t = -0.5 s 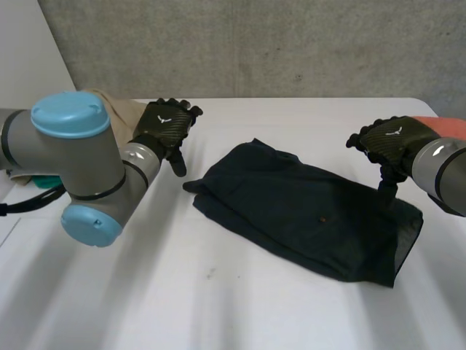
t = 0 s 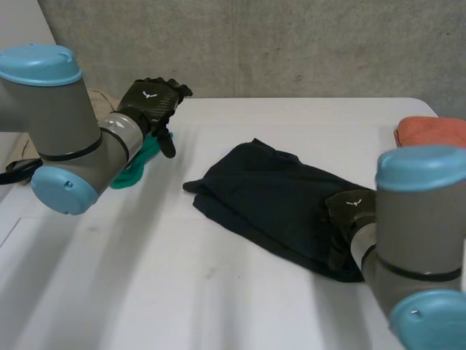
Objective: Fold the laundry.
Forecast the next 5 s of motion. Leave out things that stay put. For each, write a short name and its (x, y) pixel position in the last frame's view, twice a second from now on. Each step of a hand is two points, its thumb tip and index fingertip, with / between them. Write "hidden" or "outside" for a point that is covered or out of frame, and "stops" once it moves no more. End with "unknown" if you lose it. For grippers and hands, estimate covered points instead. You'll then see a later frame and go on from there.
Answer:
dark navy shorts: (304, 211) (309, 207) (314, 203) (311, 194) (261, 133) (215, 131) (247, 195) (251, 216) (250, 215) (248, 207) (252, 205)
left five-fingered robot hand: (170, 155)/(190, 93) (173, 158)/(190, 116) (175, 161)/(191, 139) (186, 181)/(201, 164) outside outside (161, 93)/(172, 65) (158, 139)/(177, 68) (165, 314)/(195, 254) (171, 287)/(195, 235) (166, 246)/(183, 225)
right five-fingered robot hand: (333, 265)/(327, 222) (340, 208)/(329, 180) (346, 151)/(331, 137) (344, 124)/(327, 111) outside outside (343, 120)/(333, 97) (342, 165)/(330, 113) (322, 247)/(309, 230) (326, 241)/(312, 226) (339, 237)/(326, 220)

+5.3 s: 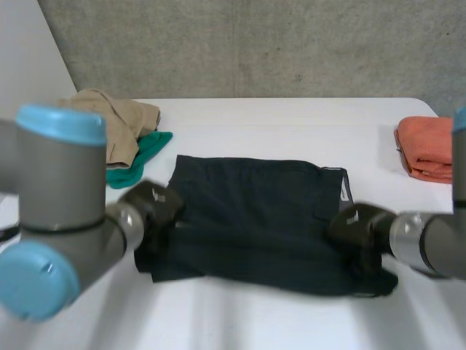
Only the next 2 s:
dark navy shorts: (259, 226) (258, 26) (251, 140) (246, 131) (244, 40)
left five-fingered robot hand: (157, 248)/(175, 225) outside (133, 228)/(151, 204) outside outside
right five-fingered robot hand: (348, 259)/(330, 241) outside (342, 220)/(326, 201) outside outside

